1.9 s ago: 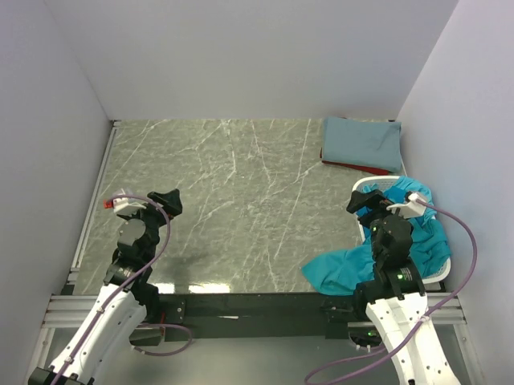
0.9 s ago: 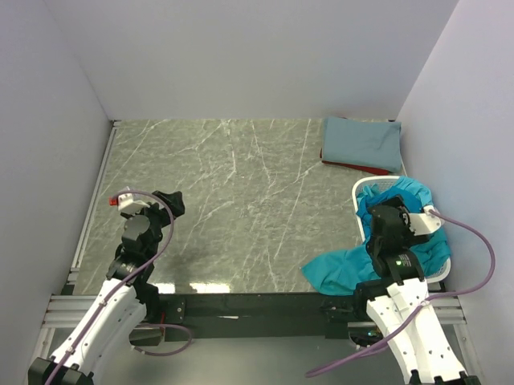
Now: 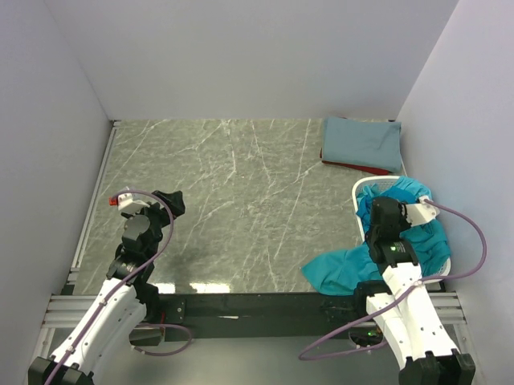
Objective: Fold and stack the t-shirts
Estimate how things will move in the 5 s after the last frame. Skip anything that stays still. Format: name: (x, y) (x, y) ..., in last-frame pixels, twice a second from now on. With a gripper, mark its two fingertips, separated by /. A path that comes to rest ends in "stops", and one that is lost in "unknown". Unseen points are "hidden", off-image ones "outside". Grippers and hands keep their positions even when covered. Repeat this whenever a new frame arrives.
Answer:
teal t-shirt: (376, 257) (376, 257) (376, 257) (376, 254) (377, 251) (377, 248) (375, 238) (367, 216) (333, 191) (288, 166) (232, 152)
robot's right gripper: (391, 211)/(391, 212) (384, 207)/(393, 218) (390, 217)/(390, 217) (407, 186)/(407, 186) (398, 184)/(398, 185) (392, 204)/(392, 204) (397, 182)/(397, 182) (370, 141)/(370, 141) (298, 109)/(298, 109) (254, 68)/(254, 68) (246, 59)/(246, 59)

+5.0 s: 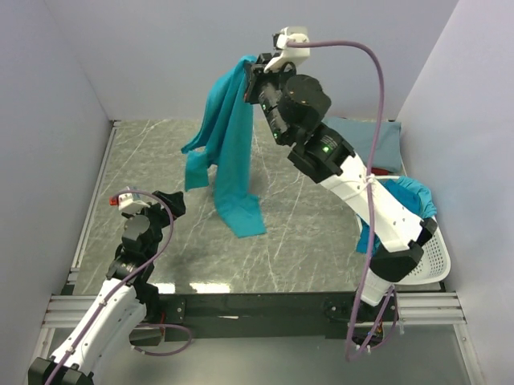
teal t-shirt: (227, 151) (252, 177) (253, 177) (254, 176) (254, 176) (254, 176) (259, 175) (266, 174) (253, 191) (250, 191) (249, 191)
robot's left gripper: (159, 204)/(180, 192) (165, 206)/(186, 195) (187, 208)/(209, 201) (199, 212)/(219, 206) (208, 212)/(225, 208) (218, 210)/(224, 208) (204, 188)/(204, 188) (186, 169)/(186, 169) (167, 187)/(191, 179) (146, 204)/(165, 192) (145, 216)/(161, 203)
robot's right gripper: (247, 61)/(247, 61) (275, 112)/(296, 117) (266, 166)/(285, 170) (268, 170)/(285, 175) (267, 176)/(282, 180) (270, 179)/(272, 179) (275, 169)/(275, 169) (284, 130)/(284, 130) (277, 164)/(289, 166) (281, 179)/(293, 181) (281, 183)/(292, 184)

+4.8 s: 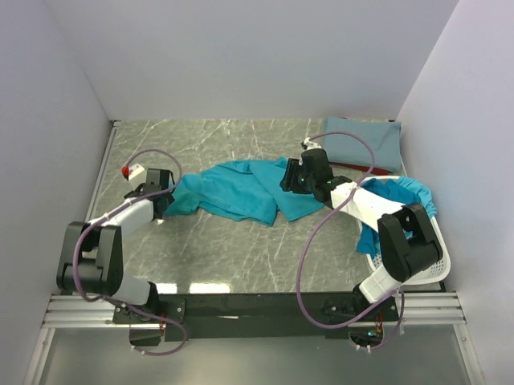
teal t-shirt: (249, 191) (249, 191) (249, 191) (249, 191) (245, 190) (242, 190) (240, 190) (236, 191) (240, 189) stops
robot's left gripper: (145, 212)/(161, 200) (154, 218)/(168, 206) (158, 215)/(167, 207) (161, 207)/(161, 207) (150, 177)/(150, 177) (153, 178)/(153, 178) (154, 179)/(154, 179) (150, 164)/(150, 164) (138, 116)/(138, 116) (153, 168)/(153, 168) (154, 168)/(154, 168)
robot's right gripper: (281, 183)/(293, 185) (282, 185)/(294, 186) (284, 189)/(296, 190) (287, 193)/(299, 194) (298, 205)/(310, 207) (274, 224)/(287, 224) (259, 219)/(271, 219) (275, 190)/(275, 190) (307, 133)/(308, 133) (294, 200)/(305, 199) (235, 249)/(243, 245)

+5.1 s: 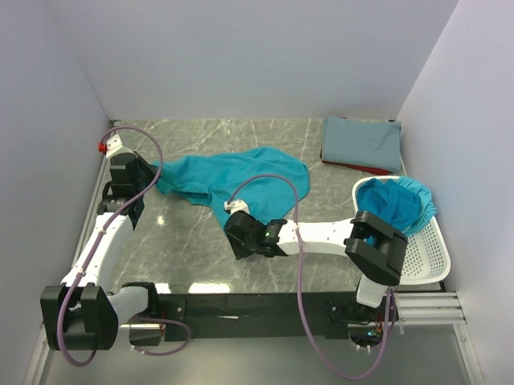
teal t-shirt: (243, 188) (243, 188) (243, 188) (241, 185) (231, 177) (217, 155) (221, 168) (233, 187) (217, 142) (186, 159) (215, 188)
robot's left gripper: (154, 168)/(154, 168) (154, 168)/(154, 168) (154, 168)/(154, 168) (152, 169)/(152, 169) (158, 160)/(158, 160) (145, 99)/(145, 99) (99, 80)/(99, 80) (168, 75)/(168, 75) (150, 72)/(150, 72) (87, 69)/(87, 69) (134, 52)/(134, 52)
robot's right gripper: (234, 250)/(243, 246) (233, 248)/(242, 244) (233, 246)/(238, 244) (248, 243)/(248, 243) (285, 187)/(285, 187) (311, 120)/(311, 120) (341, 117)/(341, 117) (320, 107)/(320, 107) (322, 112)/(322, 112) (328, 123)/(328, 123) (334, 108)/(334, 108)

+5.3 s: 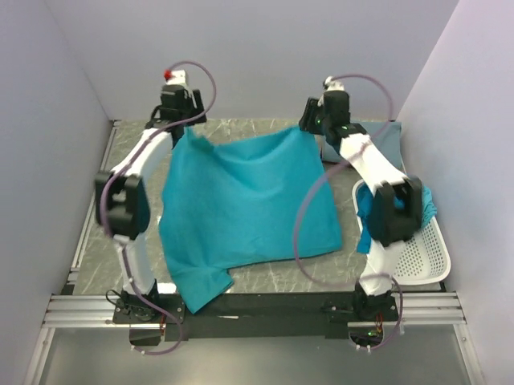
teal t-shirt: (242, 206) (233, 210) (233, 209) (231, 207) (229, 204) (229, 201) (228, 199) (228, 195) (230, 186) (231, 176) (232, 172)
robot's left gripper: (184, 115)/(204, 112) (172, 135)/(197, 128) (176, 176)/(199, 167) (176, 177)/(197, 167) (178, 161)/(198, 151) (178, 162)/(198, 152) (171, 179)/(193, 168) (174, 186)/(196, 176) (180, 173)/(201, 163) (184, 160)/(204, 150) (183, 161)/(204, 152)
robot's right gripper: (300, 122)/(311, 124) (287, 145)/(306, 147) (276, 171)/(294, 173) (274, 179)/(291, 181) (274, 179)/(290, 181) (270, 180)/(287, 181) (270, 199)/(287, 200) (272, 198)/(290, 199) (273, 189)/(290, 191) (278, 178)/(295, 181) (276, 174)/(292, 177)

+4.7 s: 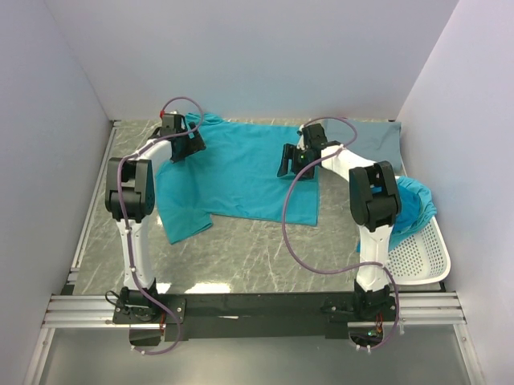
robot's left gripper: (185, 158)/(205, 149) (179, 163)/(202, 155) (160, 214)/(182, 199) (155, 239)/(172, 223) (167, 241)/(176, 233) (169, 245)/(176, 239) (174, 240)/(174, 240) (174, 231)/(174, 231) (178, 227)/(178, 227) stops
robot's right gripper: (278, 175)/(295, 179) (274, 172)/(289, 175) (275, 171)/(289, 173) (282, 179)/(296, 181) (284, 179)/(298, 182) (286, 178)/(299, 181) (287, 178)/(300, 181) (292, 188)/(306, 191) (306, 212)/(322, 216) (307, 222)/(321, 225) (309, 220)/(321, 224)

